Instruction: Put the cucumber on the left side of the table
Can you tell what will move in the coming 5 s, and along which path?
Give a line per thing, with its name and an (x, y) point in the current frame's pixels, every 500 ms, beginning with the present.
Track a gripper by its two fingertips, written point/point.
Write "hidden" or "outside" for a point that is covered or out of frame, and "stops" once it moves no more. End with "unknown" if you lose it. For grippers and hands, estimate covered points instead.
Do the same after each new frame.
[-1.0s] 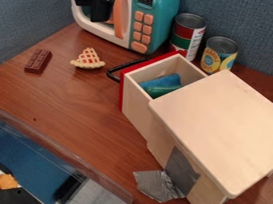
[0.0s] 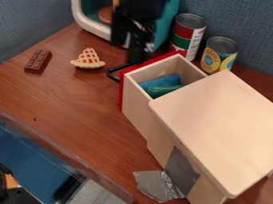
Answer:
green toy cucumber: (165, 91) (165, 91) (165, 91) (165, 91) (165, 91) (165, 91) (165, 91) (165, 91) (165, 91) (165, 88) (165, 82)
black robot gripper: (136, 61)/(117, 44) (157, 80)/(143, 57) (167, 82)/(156, 57) (162, 79)/(158, 57) (157, 81)/(159, 57) (161, 82)/(163, 58) (168, 90)/(170, 69) (169, 97)/(171, 76) (171, 99)/(171, 82) (176, 96)/(173, 84) (180, 91)/(176, 81)

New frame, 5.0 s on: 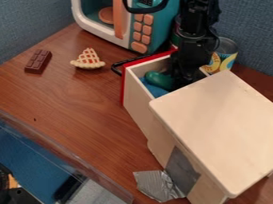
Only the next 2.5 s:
green toy cucumber: (165, 82) (163, 72) (160, 56) (119, 17) (61, 24) (47, 72)
black robot gripper: (180, 91)/(176, 81) (180, 81)/(175, 71) (179, 65)/(173, 55) (141, 22)/(136, 13) (80, 25)/(74, 18) (65, 74)/(60, 67)

